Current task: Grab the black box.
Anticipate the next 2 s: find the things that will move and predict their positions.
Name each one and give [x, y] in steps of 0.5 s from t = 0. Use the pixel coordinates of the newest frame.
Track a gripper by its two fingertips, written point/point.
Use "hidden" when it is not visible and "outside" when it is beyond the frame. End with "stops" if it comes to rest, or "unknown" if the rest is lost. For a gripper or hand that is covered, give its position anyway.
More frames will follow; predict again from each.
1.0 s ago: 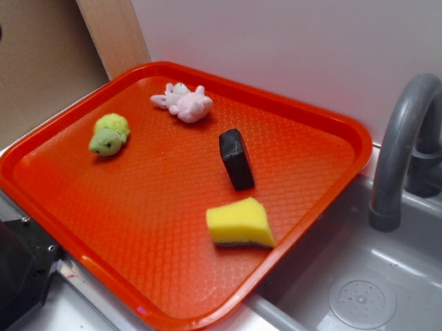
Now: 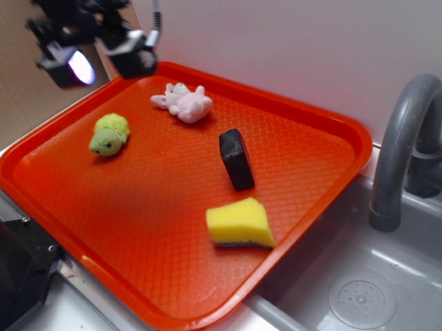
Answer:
black box: [237, 159] [237, 159] [237, 159] [206, 118] [151, 50]
robot's right gripper: [93, 82]/[141, 73] [170, 133]/[224, 115] [220, 158]/[266, 151] [218, 124]/[251, 121] [121, 11]/[142, 15]

